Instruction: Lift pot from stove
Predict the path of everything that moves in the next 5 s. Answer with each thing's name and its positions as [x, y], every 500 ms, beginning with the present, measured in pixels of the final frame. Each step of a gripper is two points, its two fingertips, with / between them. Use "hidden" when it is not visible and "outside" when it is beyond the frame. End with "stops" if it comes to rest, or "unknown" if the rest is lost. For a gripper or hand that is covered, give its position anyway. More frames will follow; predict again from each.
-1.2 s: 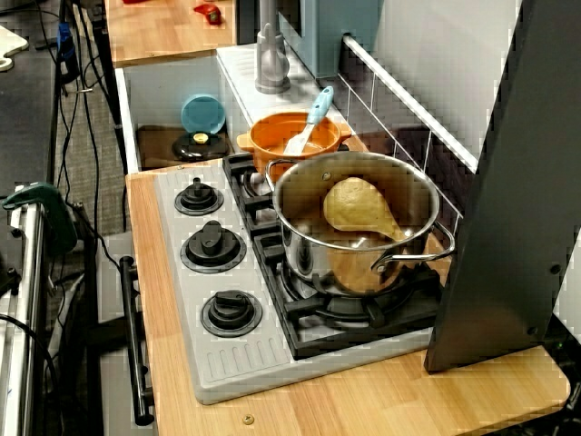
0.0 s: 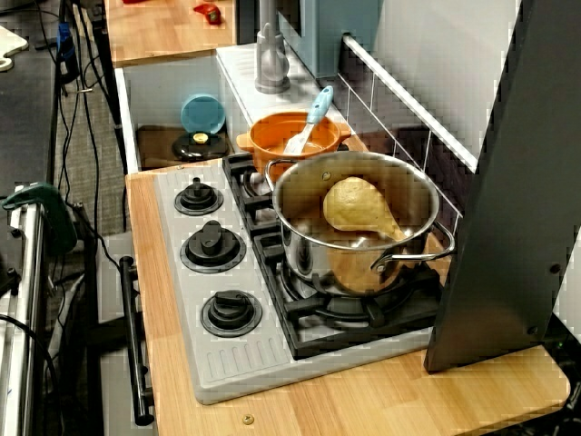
black robot gripper: outside outside outside [263, 55]/[242, 42] [256, 56]/[233, 41] [250, 56]/[223, 41] [259, 66]/[230, 51] [267, 89]/[239, 75] [272, 113]/[246, 98] [276, 127]/[251, 110] [280, 142]/[253, 124]

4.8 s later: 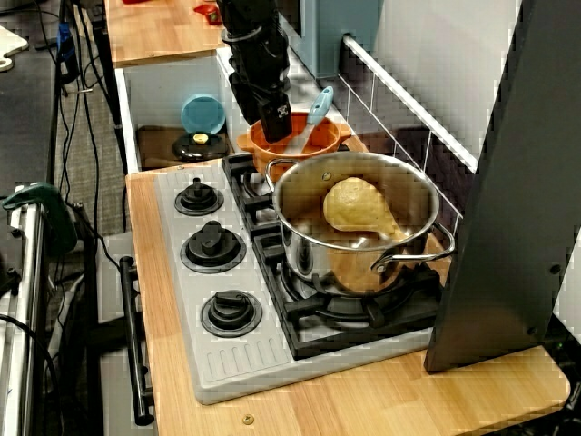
orange pot: [295, 146] [295, 146] [295, 146] [294, 148] [290, 148] [296, 114] [302, 83] [309, 65] [316, 52] [320, 42] [321, 33]
blue-handled white utensil: [309, 124] [309, 124] [309, 124] [309, 125] [309, 128] [318, 94] [327, 60] [334, 40] [339, 25] [339, 15] [338, 5]
black robot gripper: [279, 139]/[253, 123] [281, 142]/[255, 124] [283, 142]/[258, 124] [276, 137]/[265, 129] [275, 133]/[269, 128] [281, 98]/[275, 93] [288, 69]/[282, 64] [295, 52]/[289, 48] [302, 40]/[295, 35] [305, 30]/[299, 25] [307, 21]/[300, 16]

